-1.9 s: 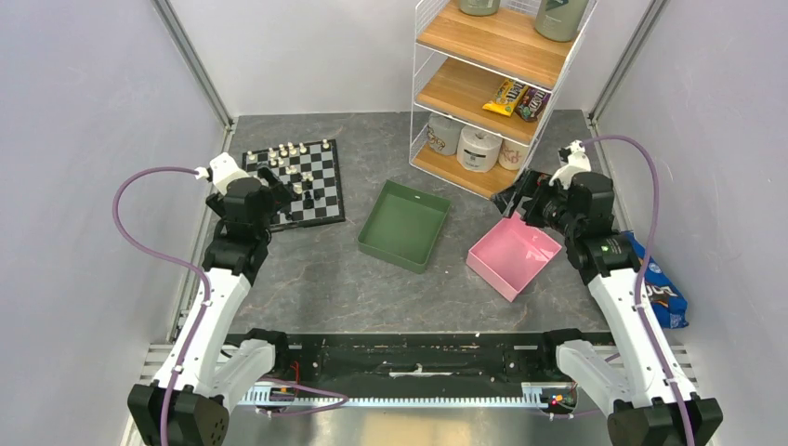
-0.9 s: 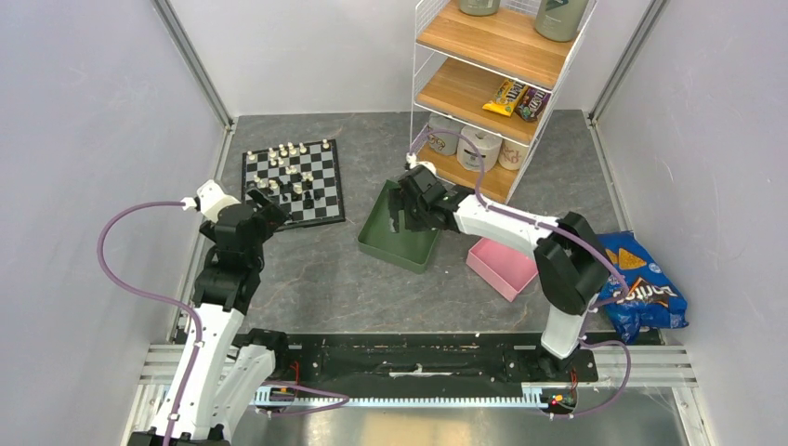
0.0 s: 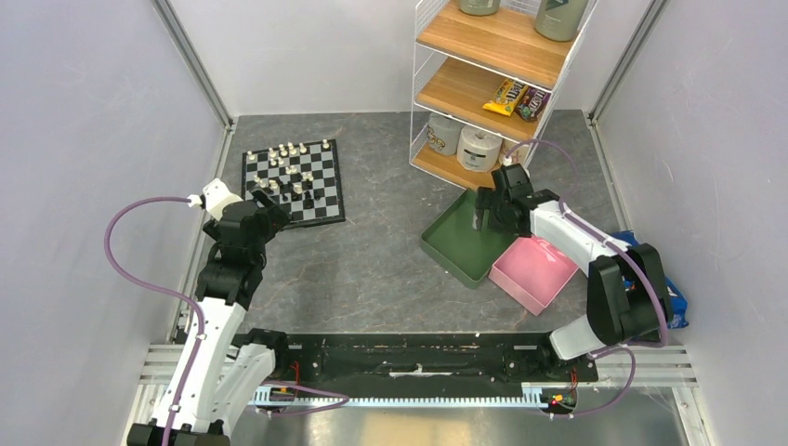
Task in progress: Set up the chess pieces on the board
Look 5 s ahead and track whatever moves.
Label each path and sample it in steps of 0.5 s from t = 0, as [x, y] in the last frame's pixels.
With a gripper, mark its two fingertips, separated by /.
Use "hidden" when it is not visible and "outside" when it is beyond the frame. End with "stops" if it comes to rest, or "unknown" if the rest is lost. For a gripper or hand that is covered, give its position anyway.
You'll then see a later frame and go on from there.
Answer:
pink tray: [536, 271] [536, 271] [540, 268] [552, 256] [558, 246] stops
robot's left gripper: [247, 227]/[276, 204] [246, 227]/[276, 204] [246, 228]/[276, 205] [252, 228]/[282, 207] [252, 226]/[283, 205] [256, 227]/[287, 207] [233, 233]/[261, 209] [220, 238]/[238, 214] [226, 224]/[238, 207] [234, 221]/[243, 209] [240, 222]/[245, 213]
robot's right gripper: [478, 227]/[509, 232] [415, 226]/[443, 225] [414, 285]/[443, 279] [484, 273]/[516, 282] [500, 248]/[532, 260] [438, 244]/[462, 246] [377, 225]/[400, 224] [341, 208]/[359, 207] [345, 198]/[359, 200] [339, 197]/[348, 198] [337, 198]/[344, 199]

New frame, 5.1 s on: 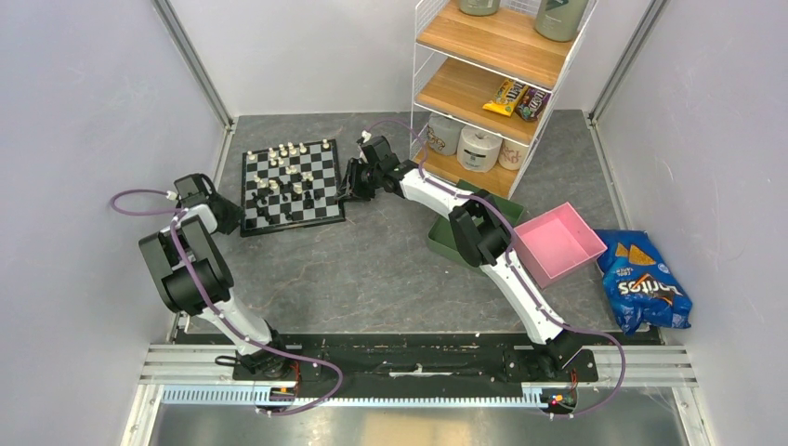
chessboard: [292, 186] [295, 187] [305, 196] [306, 197] [307, 197] [307, 197] [309, 201] [322, 219] [343, 238] [353, 247] [353, 248]
white chess piece: [273, 185] [277, 186] [285, 193] [287, 194] [287, 195] [287, 195] [288, 198] [301, 218] [322, 237] [332, 245] [332, 246]
white chess piece: [298, 187] [300, 188] [310, 195] [311, 196] [311, 196] [311, 196] [314, 199] [328, 219] [349, 238] [359, 247] [359, 248]
robot's left gripper: [240, 221]/[245, 214] [242, 221]/[247, 214] [255, 233]/[260, 226] [270, 246]/[278, 237] [248, 240]/[261, 225] [251, 234]/[262, 220] [259, 235]/[266, 225] [272, 256]/[280, 247] [293, 277]/[301, 268] [294, 287]/[313, 265] [261, 243]/[286, 218]
robot's right gripper: [337, 198]/[344, 199] [339, 200]/[345, 202] [351, 205]/[358, 207] [357, 225]/[365, 227] [349, 209]/[358, 210] [354, 201]/[363, 203] [354, 206]/[361, 208] [369, 225]/[376, 226] [393, 249]/[401, 250] [402, 260]/[414, 261] [376, 214]/[394, 211]

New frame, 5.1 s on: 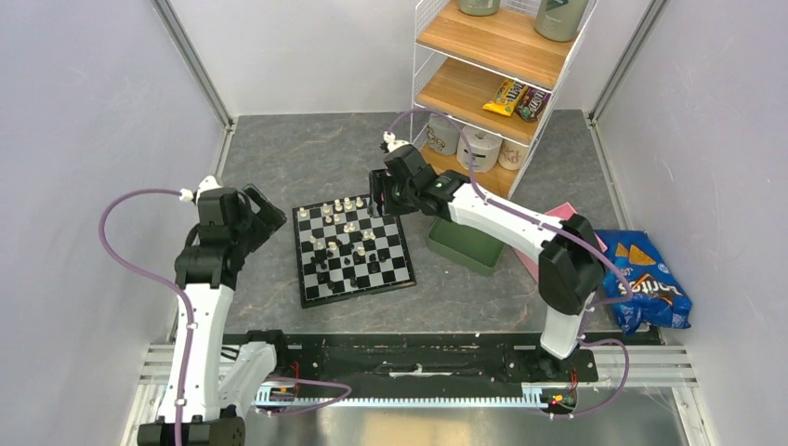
robot's left gripper: [255, 237]/[282, 213] [243, 262]/[272, 239] [232, 264]/[262, 238] [226, 263]/[253, 235] stops
robot's right gripper: [370, 211]/[390, 207] [358, 203]/[371, 199] [339, 234]/[346, 230] [329, 241]/[335, 236] [329, 243]/[335, 237] [327, 241]/[332, 236] [329, 246]/[333, 242] [332, 242]/[333, 241] [348, 186]/[349, 186] [369, 189]/[370, 189] [372, 197]/[372, 197]

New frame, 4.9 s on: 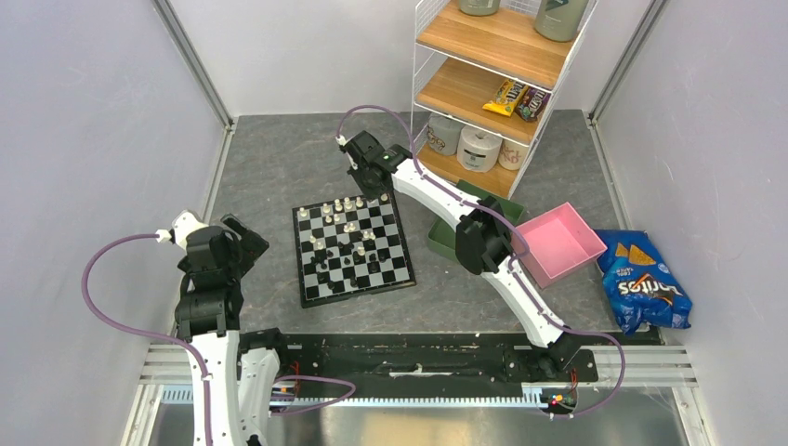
robot's left gripper: [229, 263]/[256, 234] [229, 263]/[256, 235] [232, 262]/[259, 235] [264, 242]/[290, 223] [338, 241]/[365, 236] [359, 233]/[377, 229] [356, 237]/[374, 233] [356, 243]/[372, 240] [356, 245]/[369, 243] stops
robot's right gripper: [371, 197]/[372, 197] [371, 198]/[372, 197] [366, 197]/[373, 192] [386, 169]/[396, 166] [409, 186]/[419, 185] [427, 173]/[436, 173] stops

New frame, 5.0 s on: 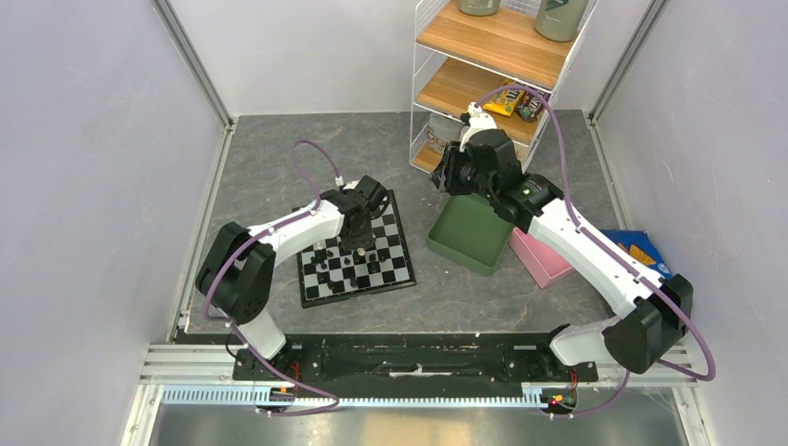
white chess piece: [359, 248] [359, 248] [361, 235] [329, 220] [313, 214] stops
robot's left gripper: [357, 247]/[365, 246] [359, 246]/[364, 245] [359, 233]/[365, 232] [329, 219]/[335, 218] [308, 214]/[313, 213] [308, 210]/[313, 209] [311, 210]/[316, 209] [311, 208]/[316, 207] [304, 207]/[322, 203] [300, 189]/[322, 181] [279, 229]/[307, 219]
robot's right gripper: [432, 176]/[440, 175] [432, 175]/[441, 175] [433, 175]/[441, 175] [432, 175]/[441, 175] [430, 178]/[439, 178] [430, 180]/[438, 180] [428, 181]/[437, 181] [429, 180]/[437, 180] [427, 179]/[435, 179] [413, 184]/[422, 184] [376, 214]/[381, 212]

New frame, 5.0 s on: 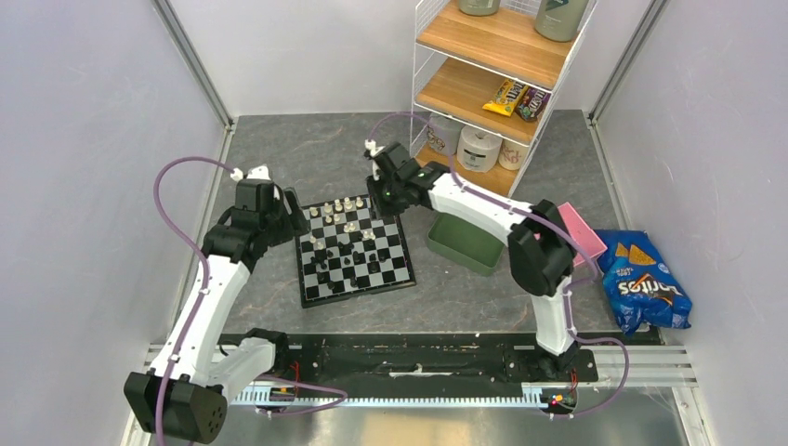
robot's left gripper: [278, 233]/[307, 223] [273, 246]/[302, 236] [267, 246]/[296, 235] stops
robot's right gripper: [374, 216]/[379, 215] [373, 225]/[377, 223] [368, 231]/[373, 229] [371, 233]/[375, 231] [379, 229]/[379, 229] [391, 206]/[391, 206] [387, 208]/[388, 207] [382, 211]/[390, 208] [367, 223]/[373, 221] [363, 226]/[369, 224] [364, 230]/[369, 228]

